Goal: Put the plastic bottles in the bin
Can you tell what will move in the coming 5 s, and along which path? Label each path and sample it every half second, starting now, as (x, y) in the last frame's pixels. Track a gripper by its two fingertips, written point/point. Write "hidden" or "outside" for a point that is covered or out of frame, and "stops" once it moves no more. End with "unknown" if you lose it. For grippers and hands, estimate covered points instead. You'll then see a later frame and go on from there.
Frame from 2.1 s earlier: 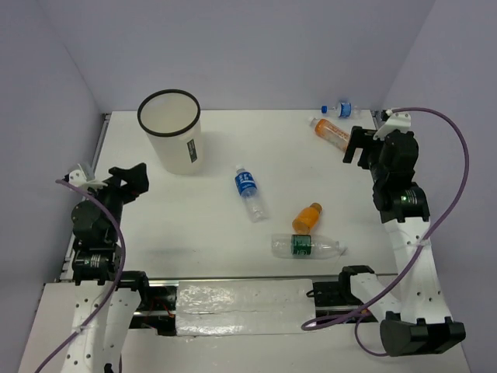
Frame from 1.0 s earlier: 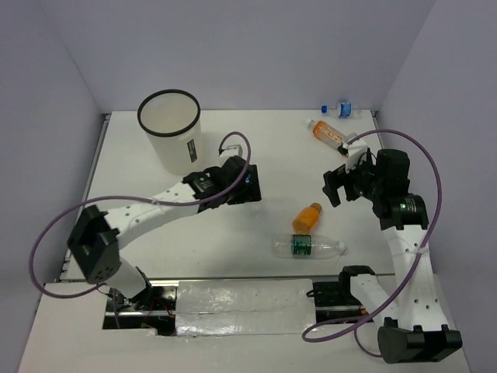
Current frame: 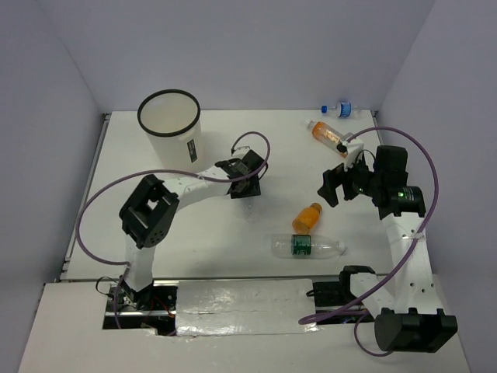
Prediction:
clear bottle with blue label and white cap: (247, 186) (186, 112) (169, 87) (177, 106) (177, 128) (180, 131) stops
clear bottle with green label: (307, 246) (307, 246) (307, 246) (307, 246) (307, 246) (307, 246) (300, 240) (266, 205) (248, 158) stops
robot's left gripper: (241, 194)/(255, 192) (190, 107)/(207, 104) (163, 94)/(179, 92) (163, 104)/(185, 101) (157, 99)/(183, 96) (154, 144)/(178, 143) (168, 188)/(181, 184) (178, 184)/(187, 183) (219, 189)/(232, 192) (243, 162)/(255, 169) (253, 162)/(263, 167)
robot's right gripper: (319, 191)/(340, 176) (309, 202)/(322, 181) (302, 204)/(311, 182) (295, 230)/(298, 205) (295, 254)/(291, 227) (288, 256)/(288, 231) (285, 257)/(285, 240) (239, 208)/(238, 190) (225, 143)/(231, 137) (227, 147)/(232, 144) (230, 145)/(234, 139)

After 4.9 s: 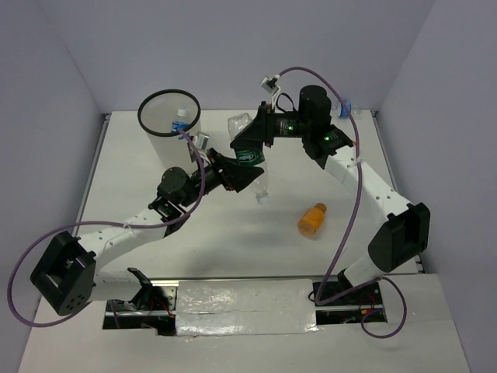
clear bottle with green label: (249, 156) (251, 161) (178, 114) (156, 81) (154, 88) (162, 125) stops
robot's left gripper: (252, 162)/(262, 167) (257, 167)/(263, 170) (182, 120)/(194, 120) (152, 85)/(167, 81) (145, 95)/(168, 90) (149, 102)/(175, 98) (157, 122)/(180, 121) (178, 181)/(194, 177) (196, 199)/(210, 194) (197, 197)/(211, 193) (207, 196)/(220, 193)
robot's right gripper: (230, 144)/(234, 139) (233, 150)/(237, 139) (272, 151)/(278, 130) (282, 202)/(290, 180) (286, 208)/(297, 189) (289, 207)/(303, 191) (300, 215)/(318, 203) (308, 216)/(330, 210) (303, 213)/(325, 215) (299, 218)/(321, 226) (301, 215)/(316, 222)

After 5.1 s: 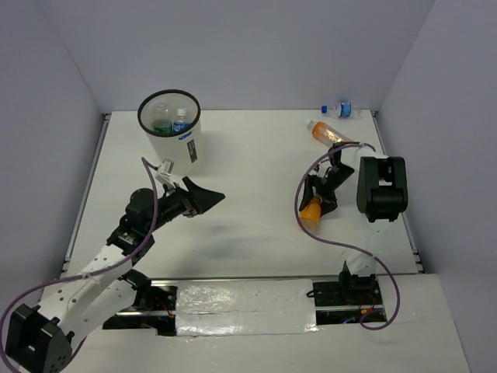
small orange juice bottle: (311, 212) (297, 179) (281, 166) (281, 165) (274, 169) (227, 131) (174, 84) (180, 112) (171, 128) stops
robot's left gripper: (212, 197)/(224, 195) (256, 198)/(268, 197) (273, 181)/(288, 180) (276, 180)/(291, 182) (274, 185)/(287, 190) (216, 140)/(233, 141) (165, 95)/(185, 90) (164, 108)/(186, 102) (161, 110)/(186, 104) (172, 147)/(192, 145) (184, 187)/(198, 181)
robot's right gripper: (300, 210)/(316, 217) (283, 169)/(296, 168) (269, 164)/(281, 160) (268, 168)/(278, 162) (266, 170)/(278, 161) (290, 152)/(304, 139) (291, 162)/(304, 147) (295, 159)/(311, 144) (309, 151)/(327, 135) (333, 151)/(349, 134) (337, 148)/(350, 131)

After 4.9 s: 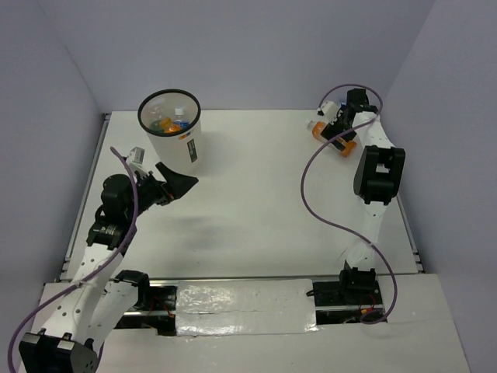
tall bottle with orange label and white cap: (332, 138) (333, 136) (328, 146) (304, 163) (274, 177) (259, 171) (198, 116) (173, 97) (172, 102) (169, 110) (164, 120)
robot's left gripper: (182, 184)/(196, 178) (203, 194)/(217, 187) (222, 194)/(237, 189) (245, 184)/(261, 181) (264, 170)/(278, 169) (264, 170)/(274, 169) (195, 115)/(210, 112) (159, 90)/(175, 84) (157, 98)/(181, 89) (150, 94)/(175, 85) (126, 122)/(153, 112)
robot's right gripper: (337, 148)/(351, 131) (332, 151)/(344, 135) (331, 157)/(337, 148) (302, 177)/(307, 170) (273, 194)/(275, 187) (267, 198)/(269, 186) (278, 197)/(284, 175) (292, 174)/(305, 155) (296, 168)/(313, 152) (309, 132)/(330, 135) (334, 107)/(349, 122)

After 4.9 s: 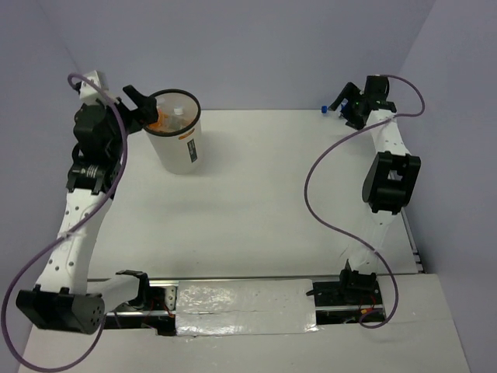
clear bottle with blue label and blue cap: (342, 110) (342, 110) (341, 110) (338, 111) (331, 120) (319, 126) (269, 153) (226, 129) (186, 101) (179, 93) (179, 99)
robot's left gripper: (126, 107)/(154, 98) (130, 155)/(154, 143) (135, 160)/(156, 146) (142, 159)/(162, 145) (163, 160)/(182, 152) (201, 187)/(218, 186) (230, 193)/(247, 197) (210, 204)/(225, 207) (181, 219)/(199, 216) stops
robot's right gripper: (329, 109)/(346, 123) (339, 109)/(350, 126) (338, 102)/(344, 121) (339, 104)/(341, 114) (331, 115)/(333, 125) (317, 123)/(322, 129) (270, 153)/(273, 149) (231, 140)/(234, 130) (183, 109)/(191, 99) (172, 86)/(184, 76) (176, 108)/(195, 91)

